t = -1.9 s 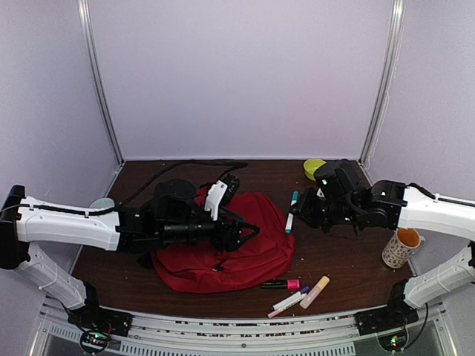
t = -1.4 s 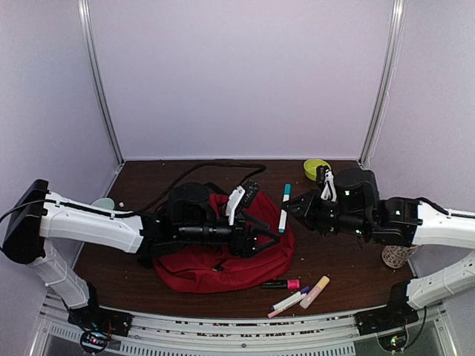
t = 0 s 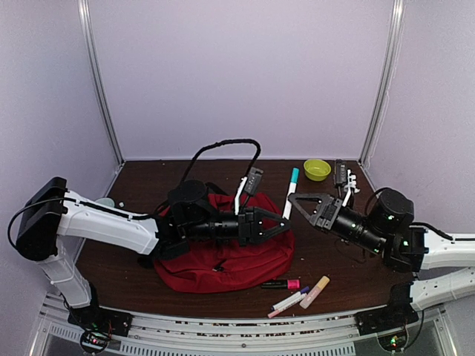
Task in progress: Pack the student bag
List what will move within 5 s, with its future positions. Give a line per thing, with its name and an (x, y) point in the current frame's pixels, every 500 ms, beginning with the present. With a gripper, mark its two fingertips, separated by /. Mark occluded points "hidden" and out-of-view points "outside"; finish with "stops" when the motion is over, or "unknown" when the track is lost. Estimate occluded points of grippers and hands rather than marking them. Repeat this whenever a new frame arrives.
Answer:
white marker with teal cap: (290, 196) (284, 200) (273, 202) (244, 202) (206, 210) (186, 217) (183, 217) (189, 220) (204, 228) (218, 236) (218, 237)
left gripper: (289, 222)/(289, 225) (283, 225)/(283, 228) (272, 225)/(272, 228) (243, 224)/(242, 227) (204, 229)/(202, 233) (184, 236)/(182, 239) (182, 237)/(180, 240) (187, 239)/(186, 243) (198, 246)/(198, 250) (210, 253)/(209, 258) (209, 253)/(208, 258)
right gripper: (289, 195)/(289, 199) (289, 202)/(289, 206) (291, 208)/(291, 212) (281, 211)/(282, 215) (245, 214)/(247, 219) (224, 222)/(228, 229) (222, 225)/(226, 233) (223, 226)/(226, 234) (227, 226)/(231, 233) (236, 225)/(240, 231) (236, 225)/(239, 232)

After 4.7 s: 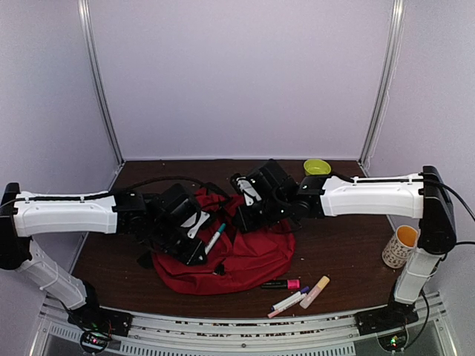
white marker with teal cap: (214, 240) (222, 235) (230, 229) (237, 224) (241, 224) (245, 225) (247, 225) (248, 225) (252, 224) hidden (255, 225)
left gripper: (205, 257)/(204, 262) (213, 249)/(212, 254) (221, 241)/(219, 246) (229, 234)/(226, 239) (234, 232)/(231, 237) (239, 230)/(236, 235) (239, 229)/(237, 234) (234, 229)/(232, 234) (237, 227)/(235, 232) (244, 223)/(241, 228) (242, 225)/(239, 229)
right gripper: (235, 224)/(239, 231) (236, 226)/(240, 233) (237, 229)/(241, 235) (238, 230)/(242, 237) (242, 228)/(246, 234) (246, 225)/(250, 231) stops

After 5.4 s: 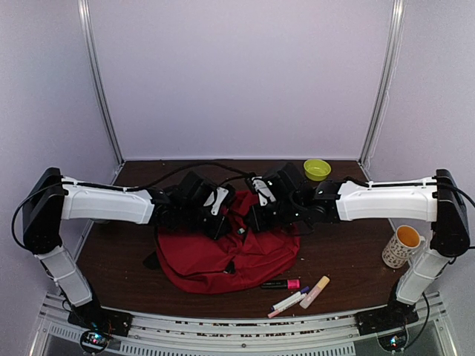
left gripper: (231, 228)/(228, 232) (222, 228)/(219, 233) (222, 230)/(219, 235) (222, 232)/(220, 237) (223, 233)/(221, 237) (223, 231)/(222, 235) (226, 231)/(225, 235) (226, 232)/(224, 236) (225, 234)/(223, 237) (223, 237)/(221, 240) (223, 237)/(220, 241)
right gripper: (249, 224)/(253, 230) (249, 221)/(253, 227) (247, 222)/(251, 229) (243, 222)/(248, 230) (252, 224)/(258, 232) (290, 230)/(295, 238) (317, 258)/(322, 264) (315, 274)/(325, 276) (315, 284)/(328, 285) (317, 285)/(328, 287) (317, 281)/(327, 283)

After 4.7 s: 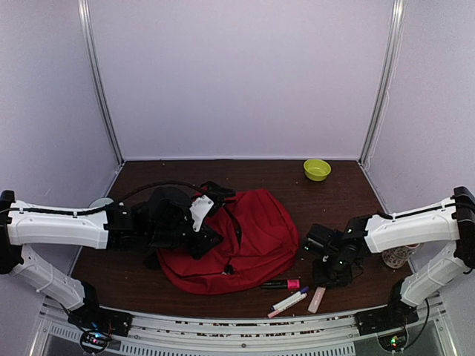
pale pink highlighter with yellow cap: (318, 295) (322, 289) (319, 269) (305, 242) (292, 229) (286, 227) (285, 223) (282, 221) (273, 220) (248, 222) (223, 236)
left gripper: (223, 237)/(220, 241) (223, 237)/(220, 241) (225, 237)/(223, 241) (239, 230)/(237, 234) (260, 230)/(259, 235) (283, 237)/(281, 243) (285, 236)/(283, 242) (280, 235)/(278, 239) (272, 234)/(269, 239) (245, 237)/(242, 242) (217, 249)/(213, 255)
right gripper: (318, 285)/(327, 287) (317, 278)/(327, 280) (314, 255)/(322, 259) (302, 224)/(309, 230) (290, 209)/(296, 215) (282, 204)/(288, 211) (284, 202)/(289, 209) (284, 200)/(290, 208) (283, 198)/(289, 207) (288, 195)/(292, 203) (286, 199)/(290, 206)

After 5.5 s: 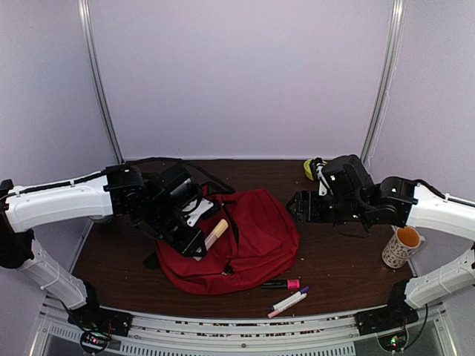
pale pink highlighter with yellow cap: (211, 240) (220, 242) (215, 244) (215, 242) (216, 242) (217, 242) (223, 238) (230, 234) (239, 226) (250, 224) (255, 224)
left gripper: (205, 249)/(201, 256) (215, 250)/(211, 256) (211, 251)/(207, 256) (211, 250)/(206, 256) (212, 249)/(208, 255) (213, 250)/(209, 256) (219, 245)/(214, 251) (228, 238)/(223, 244) (239, 227)/(235, 232) (244, 224)/(241, 229) (247, 223)/(244, 228)
right gripper: (286, 205)/(290, 213) (289, 211)/(294, 219) (275, 215)/(280, 223) (239, 219)/(244, 227) (237, 224)/(242, 232) (237, 228)/(241, 235) (242, 226)/(246, 233) (244, 228)/(248, 234) (247, 226)/(251, 232) stops

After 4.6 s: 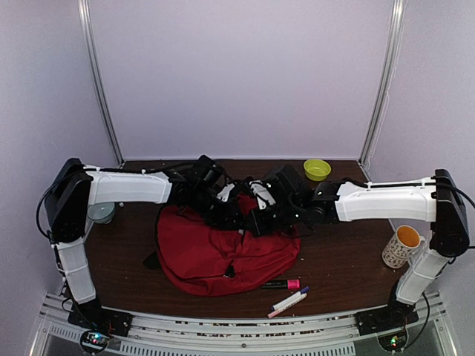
left gripper: (245, 223)/(242, 228) (247, 223)/(244, 228) (244, 222)/(239, 228) (219, 227)/(217, 233) (215, 222)/(211, 229) (229, 216)/(225, 225) (236, 215)/(232, 224) (229, 215)/(225, 223) (218, 213)/(215, 219) (213, 218)/(209, 224) (212, 226)/(208, 231)
right gripper: (249, 227)/(253, 233) (250, 226)/(254, 232) (247, 226)/(252, 232) (250, 228)/(254, 234) (251, 228)/(256, 234) (253, 229)/(256, 235) (253, 231)/(257, 237) (251, 232)/(255, 238) (247, 234)/(251, 240) (245, 234)/(249, 240) (243, 235)/(248, 240)

